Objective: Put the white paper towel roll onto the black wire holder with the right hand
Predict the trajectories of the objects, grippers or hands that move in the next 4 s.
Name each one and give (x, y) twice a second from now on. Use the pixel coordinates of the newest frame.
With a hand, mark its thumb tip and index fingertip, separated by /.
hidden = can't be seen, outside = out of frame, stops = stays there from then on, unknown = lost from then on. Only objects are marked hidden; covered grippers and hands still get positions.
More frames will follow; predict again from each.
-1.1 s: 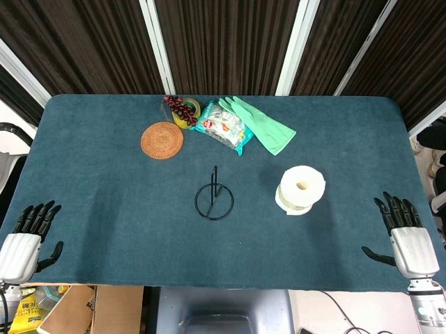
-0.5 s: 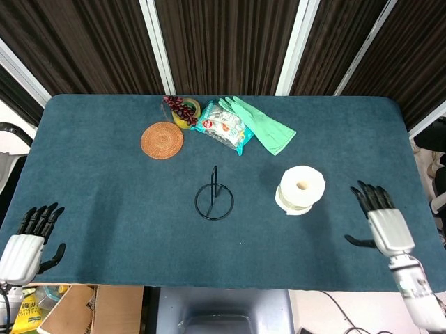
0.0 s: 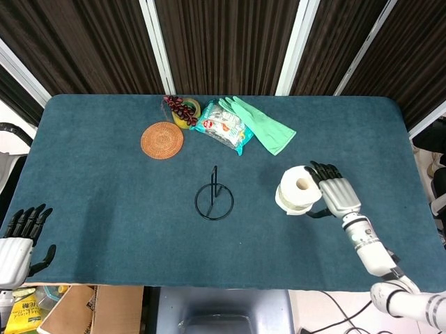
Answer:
white paper towel roll: (300, 190) (300, 190) (298, 190) (281, 177) (252, 161) (224, 168) (222, 171) (222, 177) (212, 188)
right robot hand: (306, 212)/(305, 167) (297, 207)/(296, 165) (296, 205)/(296, 166) (283, 196)/(284, 150) (255, 185)/(255, 129) (228, 191)/(225, 135) (224, 192)/(221, 139) (228, 193)/(224, 139) (243, 199)/(236, 143)

